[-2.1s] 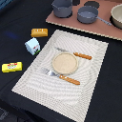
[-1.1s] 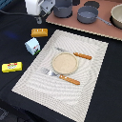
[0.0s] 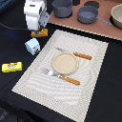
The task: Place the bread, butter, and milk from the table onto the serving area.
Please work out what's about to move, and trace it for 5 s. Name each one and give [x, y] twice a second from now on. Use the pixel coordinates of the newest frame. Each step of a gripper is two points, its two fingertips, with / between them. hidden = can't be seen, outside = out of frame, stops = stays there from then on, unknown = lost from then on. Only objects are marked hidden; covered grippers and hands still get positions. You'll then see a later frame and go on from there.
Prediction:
toy bread loaf: [39, 33] [39, 33] [40, 33] [41, 32] [48, 24] [54, 18] [60, 22] [64, 32] [67, 43] [68, 54] [67, 57]
gripper: [38, 32]/[42, 23] [39, 35]/[42, 27] [40, 36]/[42, 29] [41, 35]/[43, 29] [47, 26]/[51, 21] [54, 19]/[58, 13] [59, 24]/[64, 18] [62, 34]/[68, 28] [64, 45]/[70, 39] [66, 57]/[72, 51] [63, 61]/[69, 55]

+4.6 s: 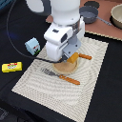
toy bread loaf: [68, 56] [67, 57] [65, 59] [64, 60] stops
gripper: [65, 59]/[72, 52] [63, 61]/[69, 55] [60, 62]/[71, 52] [50, 52]/[62, 42] [38, 40]/[52, 31] [22, 40]/[38, 31] [9, 48]/[24, 37] [8, 55]/[14, 41] [12, 62]/[10, 48] [14, 68]/[12, 54] [13, 73]/[11, 59]

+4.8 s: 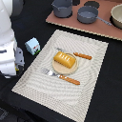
yellow butter box: [12, 67] hidden hidden [18, 64] [23, 60] [30, 60] [40, 67] hidden [51, 85] stops
gripper: [13, 71]/[12, 58] [13, 74]/[12, 60] [13, 71]/[12, 62] [17, 68]/[17, 63] [24, 61]/[24, 55] [32, 62]/[32, 56] [42, 69]/[41, 62] [49, 81]/[49, 75] [51, 87]/[51, 78] [48, 87]/[54, 69] [41, 73]/[48, 55]

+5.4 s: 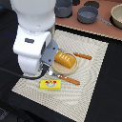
light blue milk carton: hidden hidden [33, 46] [33, 46] [33, 46] [33, 46] [33, 46] [33, 46] [34, 46] [40, 40] [49, 33]
gripper: [39, 67]/[46, 50] [35, 61]/[43, 45] [34, 53]/[41, 37] [35, 43]/[41, 29] [35, 41]/[42, 28] [31, 43]/[42, 33] [28, 46]/[40, 36] [28, 49]/[39, 40] [28, 50]/[39, 40] [33, 45]/[40, 39] [47, 28]/[54, 23]

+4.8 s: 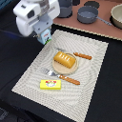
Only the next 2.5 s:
light blue milk carton: [44, 36] [56, 28] [64, 28] [71, 33] [71, 37] [71, 39]
gripper: [41, 35]/[49, 29] [54, 25]/[61, 19] [63, 29]/[70, 23] [69, 34]/[76, 29] [69, 39]/[76, 34] [68, 36]/[80, 28]

